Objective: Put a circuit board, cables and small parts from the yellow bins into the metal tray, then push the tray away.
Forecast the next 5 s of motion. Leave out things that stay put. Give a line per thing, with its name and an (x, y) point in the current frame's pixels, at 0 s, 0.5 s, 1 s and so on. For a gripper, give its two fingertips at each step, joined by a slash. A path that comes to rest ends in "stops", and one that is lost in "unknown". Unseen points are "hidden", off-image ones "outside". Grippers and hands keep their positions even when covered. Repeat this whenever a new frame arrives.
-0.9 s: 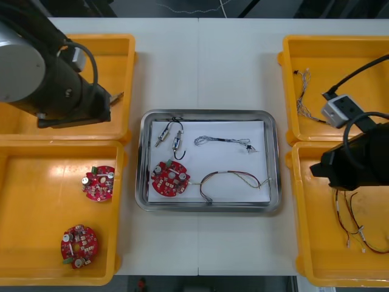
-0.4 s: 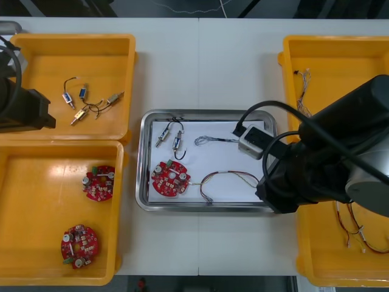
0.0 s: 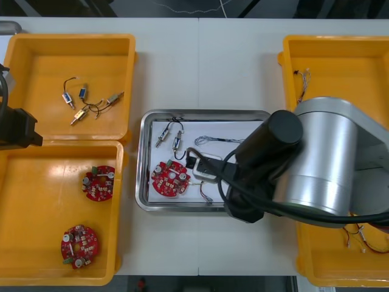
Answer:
metal tray: (208, 161) (208, 161) (208, 161) (208, 160) (208, 154) (203, 146) (208, 126) (207, 106) (206, 89) (204, 75) (204, 64)
robot's left gripper: (39, 144)/(15, 146) (23, 156)/outside stops
robot's right gripper: (230, 203)/(236, 181) (209, 214)/(211, 193) (210, 222)/(211, 201) (204, 214)/(204, 200) (204, 205)/(204, 199) (200, 196)/(199, 190) (206, 172)/(206, 167) (205, 151)/(205, 146) (202, 130)/(202, 126) (200, 115)/(200, 111) (199, 103)/(199, 99)

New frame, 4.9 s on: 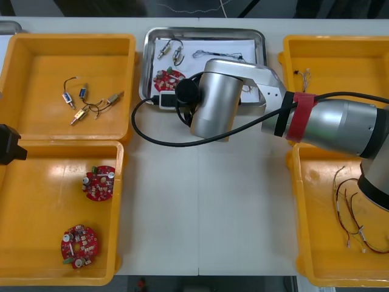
robot's right gripper: (199, 105)/(199, 101) (198, 96)/(199, 92) (194, 101)/(197, 82) (199, 125)/(206, 105) (241, 136)/(254, 118) (283, 132)/(304, 124) (348, 145)/(372, 146) (370, 165)/outside (372, 169)/outside stops

